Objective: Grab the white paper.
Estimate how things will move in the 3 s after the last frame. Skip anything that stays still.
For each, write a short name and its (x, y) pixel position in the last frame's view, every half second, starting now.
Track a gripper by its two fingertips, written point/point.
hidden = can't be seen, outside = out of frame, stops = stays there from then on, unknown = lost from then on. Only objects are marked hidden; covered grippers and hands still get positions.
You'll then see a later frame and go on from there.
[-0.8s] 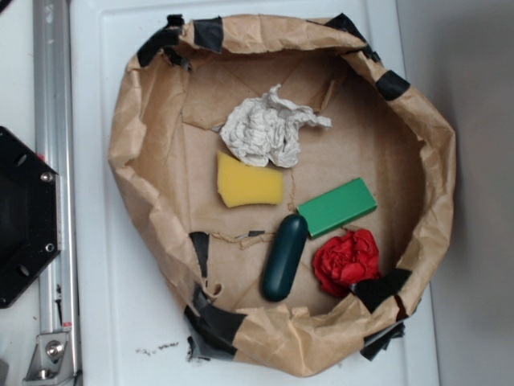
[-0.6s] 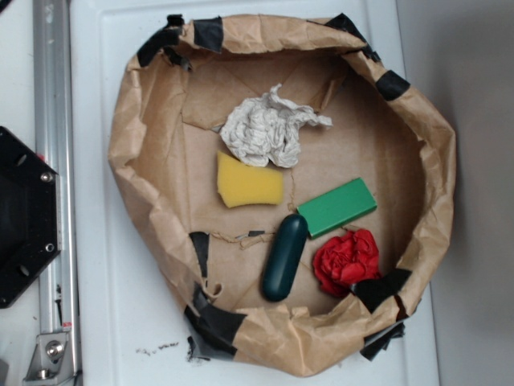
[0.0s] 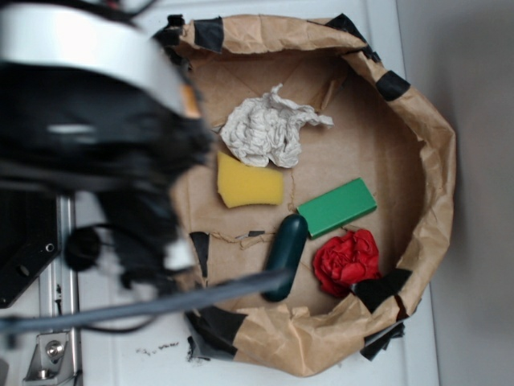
crumpled white paper: (267, 129) (267, 129) (267, 129) (267, 129) (266, 140) (264, 154) (262, 169)
black robot gripper: (108, 181)/(177, 165) (209, 181)/(277, 162) (230, 143)/(294, 126) (237, 122)/(294, 115) (245, 129)/(294, 126) (253, 140)/(295, 138) (260, 150)/(295, 150)

